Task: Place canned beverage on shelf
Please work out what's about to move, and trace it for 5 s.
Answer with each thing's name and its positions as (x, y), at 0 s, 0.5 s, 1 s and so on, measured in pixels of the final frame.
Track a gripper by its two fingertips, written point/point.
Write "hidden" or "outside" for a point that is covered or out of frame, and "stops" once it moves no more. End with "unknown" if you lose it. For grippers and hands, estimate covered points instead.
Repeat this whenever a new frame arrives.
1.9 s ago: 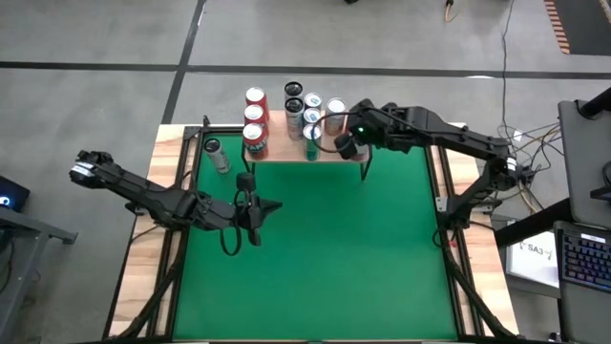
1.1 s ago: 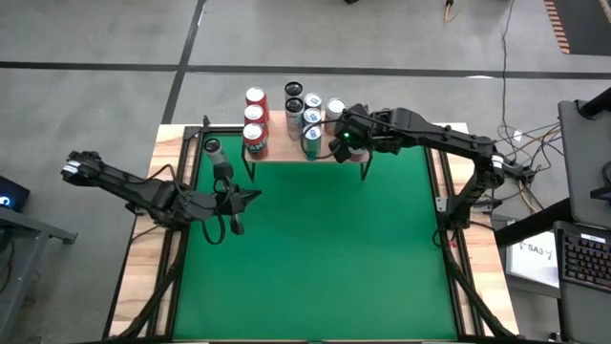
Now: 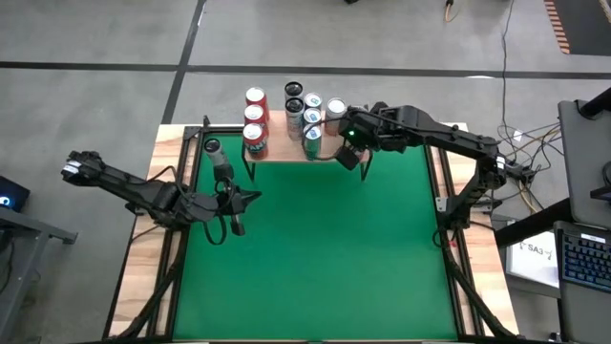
robot's right gripper: (351, 135)/(351, 135) (354, 152)/(354, 152) (362, 144)/(362, 144) (363, 140)/(363, 140) (351, 129)/(351, 129) (350, 134)/(350, 134) (353, 138)/(353, 138) (353, 138)/(353, 138) (361, 154)/(361, 154) (364, 144)/(364, 144) (364, 143)/(364, 143)

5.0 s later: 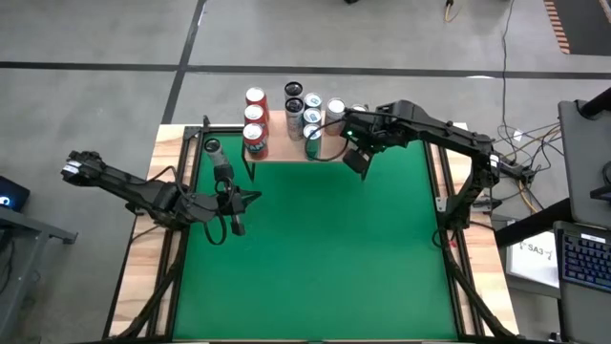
robot's right gripper: (364, 143)/(364, 143) (347, 127)/(347, 127) (337, 103)/(337, 103) (333, 106)/(333, 106) (329, 111)/(329, 111) (330, 111)/(330, 111) (337, 109)/(337, 109) (337, 113)/(337, 113) (337, 114)/(337, 114) (335, 108)/(335, 108) (323, 132)/(323, 132)

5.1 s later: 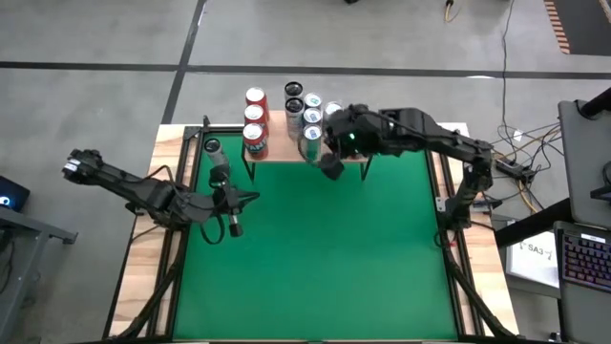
robot's left gripper: (259, 194)/(259, 194) (242, 188)/(242, 188) (216, 170)/(216, 170) (209, 153)/(209, 153) (207, 155)/(207, 155) (208, 148)/(209, 150) (209, 131)/(215, 145) (207, 134)/(215, 150) (205, 139)/(214, 154) (210, 141)/(218, 156) (207, 145)/(214, 157)
robot's right gripper: (324, 140)/(324, 140) (335, 187)/(335, 187) (338, 206)/(338, 206) stops

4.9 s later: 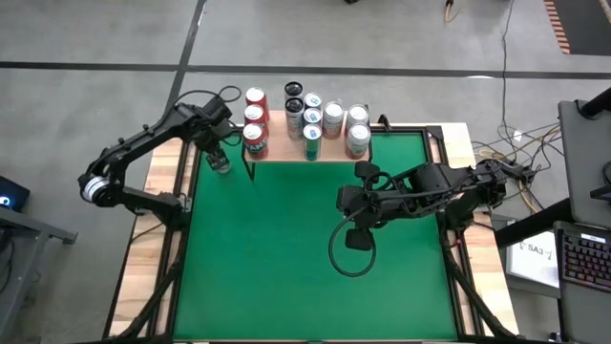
slim silver can with black top: (218, 156) (208, 160) (226, 185) (250, 224) (269, 246) (280, 245) (284, 242) (288, 236) (294, 227) (301, 218) (290, 204)
robot's left gripper: (209, 144)/(216, 156) (196, 143)/(203, 156) (210, 168)/(214, 184) (235, 214)/(233, 233) (259, 230)/(255, 248) (272, 230)/(266, 248) (281, 229)/(275, 247) (284, 227)/(277, 246) (284, 217)/(277, 237) (271, 195)/(267, 219) (263, 194)/(263, 218)
robot's right gripper: (337, 207)/(337, 207) (337, 207)/(337, 207) (337, 207)/(337, 207) (321, 230)/(321, 230) (301, 245)/(301, 245) (301, 252)/(303, 235) (291, 258)/(296, 232) (288, 251)/(290, 234) (297, 239)/(301, 223) (298, 227)/(304, 211) (284, 211)/(292, 196)

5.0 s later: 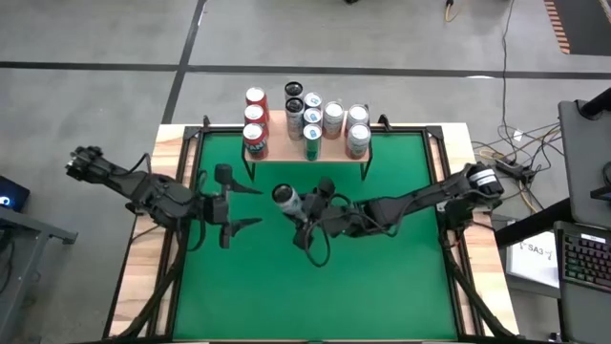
slim silver can with black top: (290, 204) (290, 172) (290, 163) (289, 154) (288, 152) (287, 147) stops
robot's left gripper: (263, 194)/(263, 218) (258, 195)/(259, 218) (260, 189)/(266, 210) (268, 186)/(274, 205) (275, 184)/(281, 200) (279, 180)/(286, 194) (282, 179)/(289, 193) (286, 178)/(293, 191) (287, 174)/(295, 187) stops
robot's right gripper: (284, 211)/(292, 196) (282, 177)/(293, 166) (278, 167)/(291, 157) (281, 156)/(294, 149) (281, 155)/(294, 147) (278, 150)/(292, 143) (280, 146)/(295, 139) stops

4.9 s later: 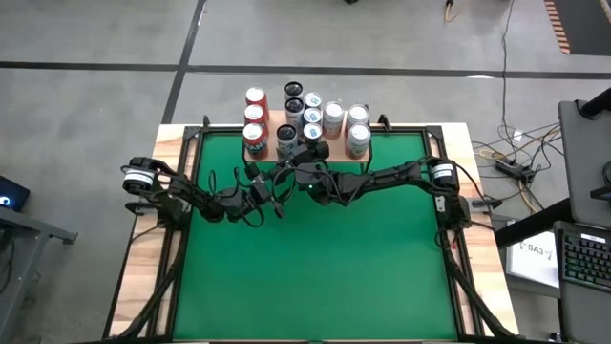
robot's left gripper: (286, 170)/(294, 184) (286, 170)/(294, 184) (286, 170)/(294, 183) (287, 165)/(297, 177) (287, 163)/(297, 175) stops
robot's right gripper: (278, 147)/(295, 138) (278, 146)/(295, 137) (278, 145)/(295, 136) (277, 145)/(295, 135) (278, 144)/(296, 133) (273, 147)/(291, 134) (274, 142)/(292, 126) (279, 140)/(283, 123) (282, 142)/(287, 120) stops

